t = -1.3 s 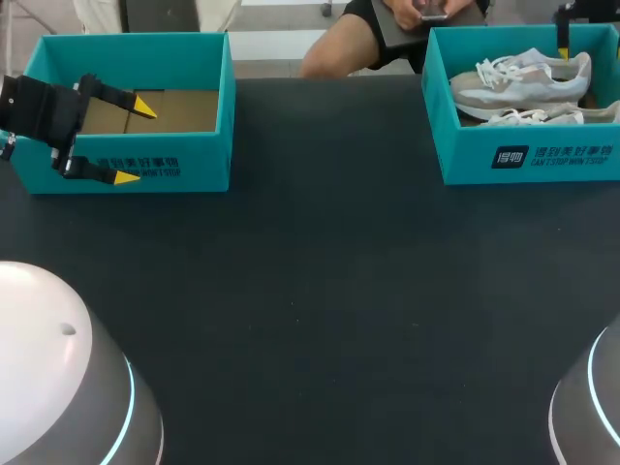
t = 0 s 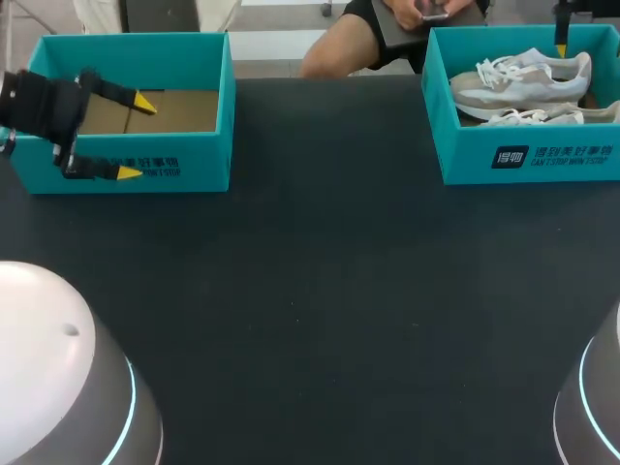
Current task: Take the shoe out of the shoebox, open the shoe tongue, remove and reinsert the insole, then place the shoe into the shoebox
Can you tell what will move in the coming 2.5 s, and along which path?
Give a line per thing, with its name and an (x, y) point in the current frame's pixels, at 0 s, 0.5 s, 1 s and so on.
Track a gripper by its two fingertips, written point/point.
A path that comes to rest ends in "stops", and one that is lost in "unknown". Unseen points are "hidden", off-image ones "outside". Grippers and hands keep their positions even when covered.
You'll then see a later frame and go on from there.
robot's left gripper: (154, 119)/(142, 173) (157, 67)/(161, 114) (132, 60)/(156, 90) (121, 71)/(164, 83) (99, 102)/(150, 101) (91, 119)/(144, 108)
robot's right gripper: (565, 63)/(614, 61) (565, 73)/(615, 74) (573, 78)/outside (570, 101)/outside (573, 107)/outside (580, 108)/outside

